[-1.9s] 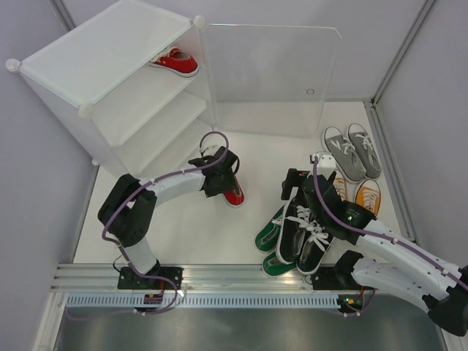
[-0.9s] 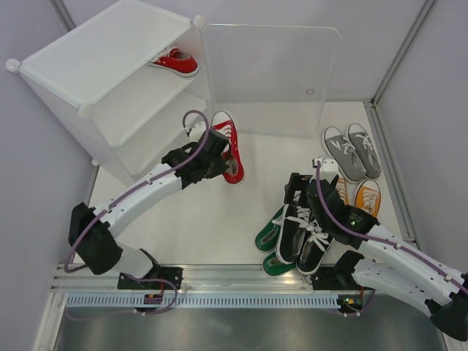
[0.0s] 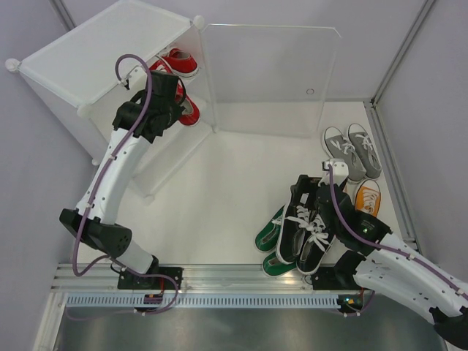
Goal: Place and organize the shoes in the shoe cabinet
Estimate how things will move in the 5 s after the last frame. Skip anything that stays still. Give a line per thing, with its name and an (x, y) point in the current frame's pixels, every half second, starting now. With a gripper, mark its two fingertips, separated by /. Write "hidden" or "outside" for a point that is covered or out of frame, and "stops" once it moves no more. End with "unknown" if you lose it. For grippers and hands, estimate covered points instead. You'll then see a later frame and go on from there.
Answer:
red sneaker: (174, 91) (171, 85) (169, 88) (158, 88) (156, 82) (156, 79) (156, 81) (156, 82) (156, 81) stops
robot's left gripper: (173, 112)/(173, 112) (170, 103)/(170, 103) (165, 102)/(165, 102) (152, 100)/(152, 100) (151, 87)/(151, 87) (148, 87)/(153, 79) (143, 87)/(159, 63) (161, 96)/(186, 80) (165, 100)/(189, 89) (161, 97)/(178, 88) (157, 91)/(173, 83)
robot's right gripper: (292, 187)/(318, 187) (294, 187)/(320, 188) (295, 188)/(321, 189) (295, 191)/(321, 191) (295, 192)/(321, 193) (293, 194)/(319, 194) (292, 195)/(317, 194) stops

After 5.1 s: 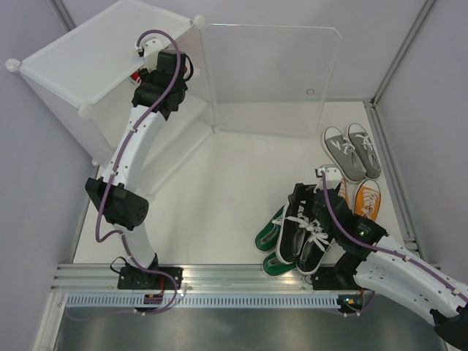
robot's left gripper: (157, 91)/(172, 83) (166, 81)/(181, 76) (162, 83)/(171, 78) (162, 78)/(167, 76) (155, 84)/(177, 75) (154, 98)/(177, 88) (155, 94)/(169, 87) (152, 90)/(166, 83) (154, 86)/(168, 80) (157, 87)/(180, 79) (165, 93)/(190, 85)

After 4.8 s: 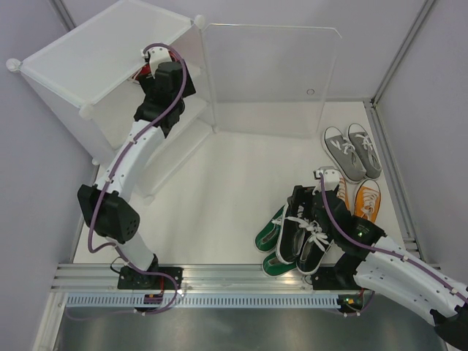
robot's left gripper: (159, 91)/(184, 82) (171, 96)/(197, 88) (177, 86)/(201, 80) (180, 79)/(205, 75) (184, 79)/(209, 76) (165, 86)/(191, 79) (159, 87)/(184, 80) (164, 88)/(190, 82) (177, 122)/(205, 121) (183, 176)/(208, 181) (188, 182)/(211, 189)
robot's right gripper: (288, 198)/(312, 196) (288, 199)/(312, 196) (288, 199)/(312, 196) (288, 199)/(312, 196) (288, 199)/(312, 197) (288, 199)/(312, 197) (288, 199)/(312, 197) (288, 199)/(312, 197) (297, 192)/(323, 194) (314, 213)/(338, 220) (319, 219)/(338, 228)

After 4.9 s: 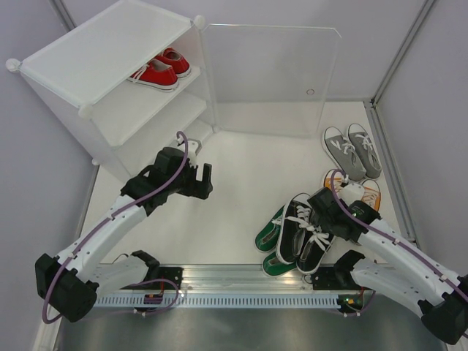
black sneaker: (317, 238) (317, 235) (322, 235) (322, 235) (324, 232) (326, 229) (298, 178) (246, 182) (235, 185) stops
robot's left gripper: (188, 181)/(211, 188) (186, 181)/(209, 188) (185, 180)/(208, 187) (183, 180)/(206, 186) (181, 180)/(205, 187) (181, 180)/(205, 187) (179, 180)/(203, 186) (173, 178)/(198, 183) (181, 185)/(206, 185) (220, 191)/(241, 189) (233, 194)/(243, 192)
robot's right gripper: (319, 219)/(338, 228) (332, 226)/(332, 226) (322, 202)/(322, 202) (317, 204)/(330, 208) (316, 227)/(329, 231) (327, 223)/(327, 223) (309, 168)/(309, 168) (240, 178)/(240, 178) (234, 167)/(257, 159) (287, 177)/(314, 176) (292, 187)/(319, 186)

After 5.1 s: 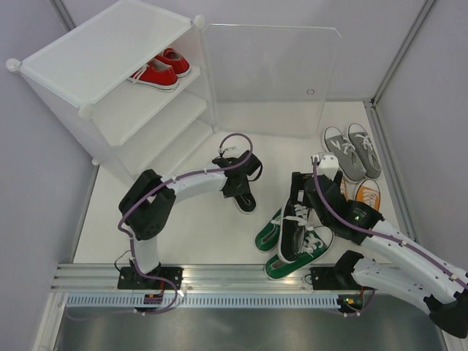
black sneaker: (235, 185) (235, 185) (236, 184) (237, 183) (236, 176) (209, 151) (178, 129) (149, 108) (142, 103) stops
robot's left gripper: (232, 194)/(243, 192) (230, 195)/(240, 192) (232, 198)/(240, 196) (237, 202)/(240, 201) (235, 193)/(235, 193) (210, 157)/(210, 157) (168, 142)/(168, 142) (153, 121)/(153, 121) (143, 114)/(143, 114) (139, 112)/(146, 105) (131, 107)/(146, 91)
robot's right gripper: (292, 188)/(319, 187) (289, 188)/(316, 186) (289, 190)/(316, 188) (288, 192)/(315, 190) (290, 190)/(316, 189) (294, 187)/(321, 187) (294, 187)/(321, 187) (293, 188)/(320, 187) (293, 189)/(319, 188) (291, 190)/(317, 189) (286, 196)/(311, 193)

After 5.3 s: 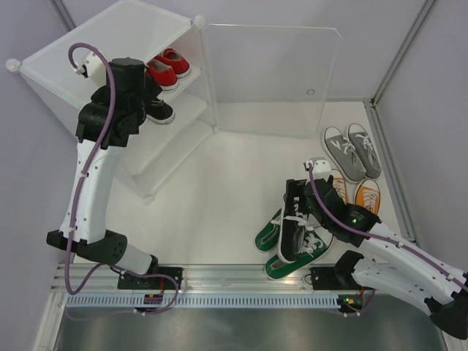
robot's left gripper: (131, 105)/(150, 85) (150, 123)/(176, 107) (143, 118)/(166, 103) (141, 114)/(160, 101) (145, 111)/(157, 103) (142, 106)/(143, 105) (143, 103)/(144, 102) (144, 101)/(145, 101) (143, 101)/(143, 100) (142, 96)/(143, 95) (144, 91)/(145, 91)

